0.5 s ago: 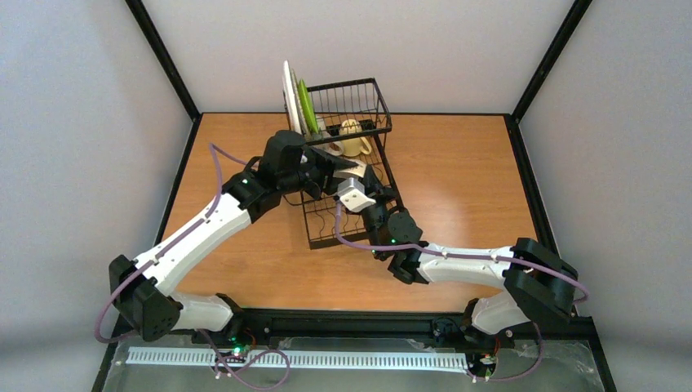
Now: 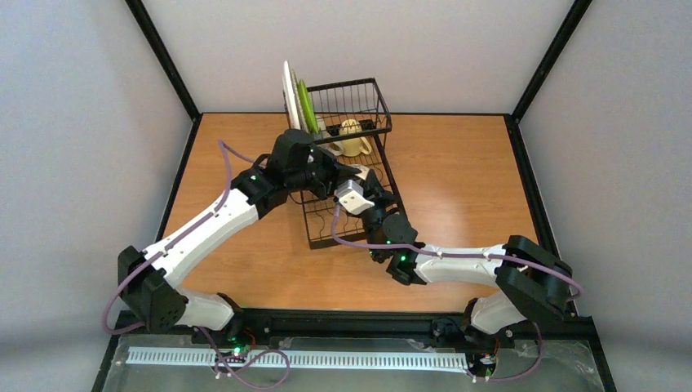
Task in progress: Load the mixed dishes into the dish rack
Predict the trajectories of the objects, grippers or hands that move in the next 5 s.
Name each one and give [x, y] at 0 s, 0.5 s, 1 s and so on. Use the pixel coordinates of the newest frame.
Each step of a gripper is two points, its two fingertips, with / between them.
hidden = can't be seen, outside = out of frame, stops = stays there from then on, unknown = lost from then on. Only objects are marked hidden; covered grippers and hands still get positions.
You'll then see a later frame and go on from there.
cream floral bowl: [353, 174] [350, 174] [347, 175] [345, 175] [342, 175] [340, 175] [337, 175] [334, 175] [332, 175] hidden [328, 172]
left gripper: [361, 170]/[350, 182] [359, 171]/[349, 182] [357, 171]/[347, 182] [355, 172]/[345, 182] [352, 173]/[344, 182] [350, 173]/[342, 182] [348, 174]/[340, 182] stops
right gripper: [371, 170]/[364, 177] [372, 170]/[367, 177] [373, 171]/[369, 178] [374, 171]/[371, 179] [374, 172]/[373, 180] [375, 172]/[375, 181] [376, 172]/[378, 182] [377, 173]/[380, 183] stops

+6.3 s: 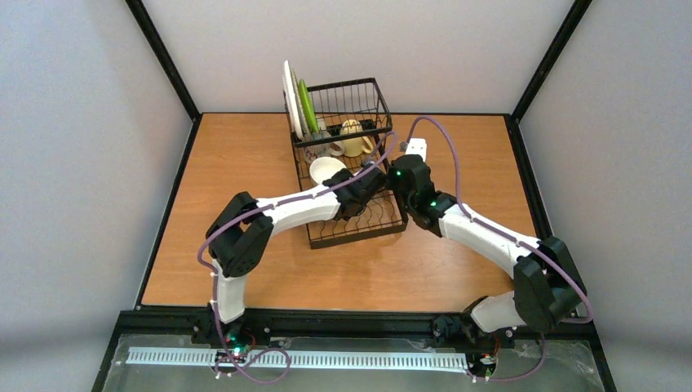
cream floral bowl: [328, 172] [328, 172] [327, 171] [324, 174] [322, 176] [332, 180] [350, 201] [367, 203] [380, 194] [387, 195] [390, 197]
left gripper: [345, 179]/[337, 180] [345, 179]/[337, 180] [344, 178]/[336, 180] [341, 180]/[334, 182] [340, 182]/[332, 185] [346, 178]/[340, 183] [361, 191]/[356, 196] [372, 190]/[367, 195] [379, 180]/[374, 186] [385, 181]/[380, 186] [387, 183]/[382, 189]
right gripper: [389, 175]/[394, 186] [390, 174]/[394, 185] [390, 173]/[395, 185] [390, 173]/[395, 185] [400, 174]/[404, 187] [410, 181]/[416, 193] [421, 187]/[429, 198] [427, 188]/[436, 199] [431, 186]/[440, 197] stops

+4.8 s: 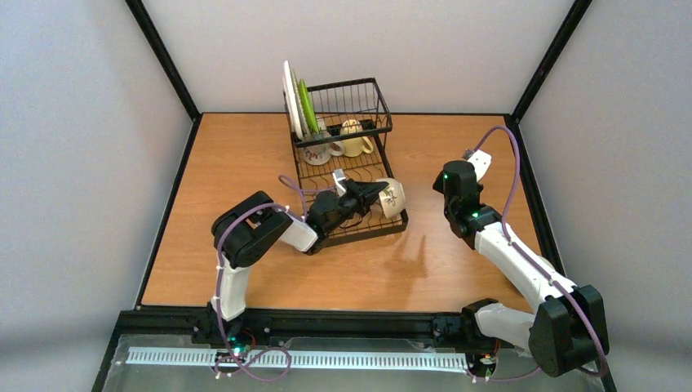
left gripper: [388, 183]/[383, 188] [386, 184]/[381, 189] [385, 185]/[379, 190] [384, 186]/[379, 192] [385, 188]/[379, 193] [387, 188]/[380, 195] [389, 186]/[380, 198] [388, 188]/[378, 202] [381, 193]/[373, 206] [370, 197]/[361, 209] [359, 213]/[349, 223]
right gripper: [435, 184]/[443, 195] [435, 184]/[443, 195] [435, 184]/[443, 195] [434, 184]/[443, 195] [434, 184]/[442, 195] [434, 184]/[442, 195] [434, 183]/[443, 194] [436, 181]/[444, 191] [438, 180]/[447, 191] [443, 188]/[453, 197] [464, 204]/[477, 210]

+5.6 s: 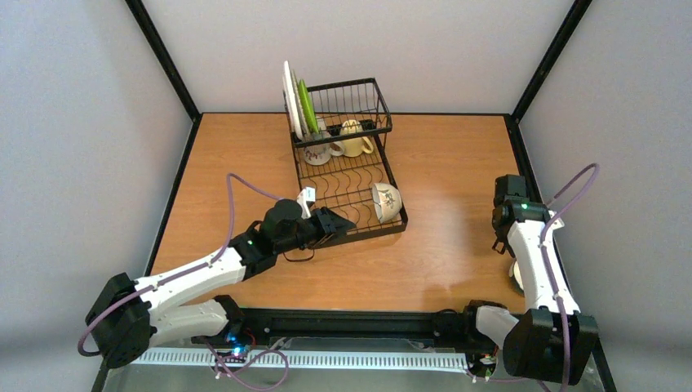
blue and white bowl: [533, 275] [533, 275] [533, 275] [529, 275] [525, 274] [513, 268] [472, 248] [433, 253] [402, 266] [387, 267] hidden
left gripper: [356, 225]/[346, 233] [356, 226]/[346, 234] [355, 227]/[345, 235] [353, 227]/[344, 235] [352, 227]/[343, 235] [351, 228]/[341, 235] [348, 225]/[338, 231] [345, 220]/[335, 227] [335, 223]/[326, 230] [326, 228]/[318, 234] [325, 231]/[317, 236]
right gripper: [496, 227]/[510, 231] [507, 237]/[521, 240] [510, 248]/[523, 250] [509, 251]/[520, 254] [508, 254]/[516, 259] [499, 251]/[506, 257] [457, 235]/[465, 240] [415, 243]/[423, 247] [382, 261]/[391, 262] [366, 266]/[374, 267] [363, 267]/[372, 268]

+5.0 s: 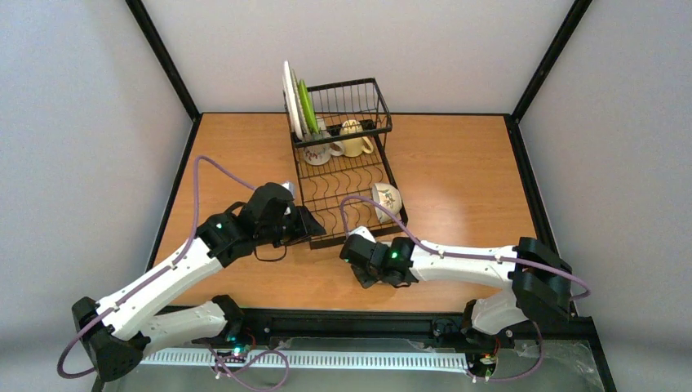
left gripper: [325, 231]/[317, 236] [327, 232]/[318, 237] [326, 232]/[317, 238] [324, 236]/[315, 241] [333, 241]/[323, 246] [370, 244]/[356, 245] [398, 247]/[382, 246] [403, 253]/[387, 253] [406, 260]/[392, 259] [402, 266]/[393, 263] [395, 262]/[388, 261]
right gripper: [363, 267]/[372, 269] [360, 269]/[374, 270] [357, 267]/[373, 270] [353, 257]/[369, 261] [363, 228]/[378, 233] [403, 192]/[416, 199] [433, 166]/[445, 174] [435, 171]/[447, 179] [437, 175]/[449, 183] stops

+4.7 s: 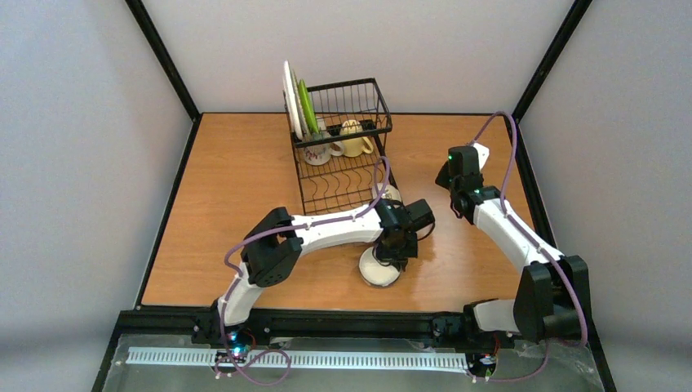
blue and white bowl: [379, 267] [372, 260] [365, 252] [350, 222] [351, 194] [360, 196] [363, 204] [363, 206] [359, 205] stops
left gripper: [401, 269]/[394, 264] [392, 259]/[385, 259] [383, 250]/[377, 253] [363, 217]/[358, 223] [356, 188]/[350, 194] [358, 189]/[353, 196] [360, 196]/[354, 202] [361, 197]/[356, 203] [358, 195]/[353, 201] stops

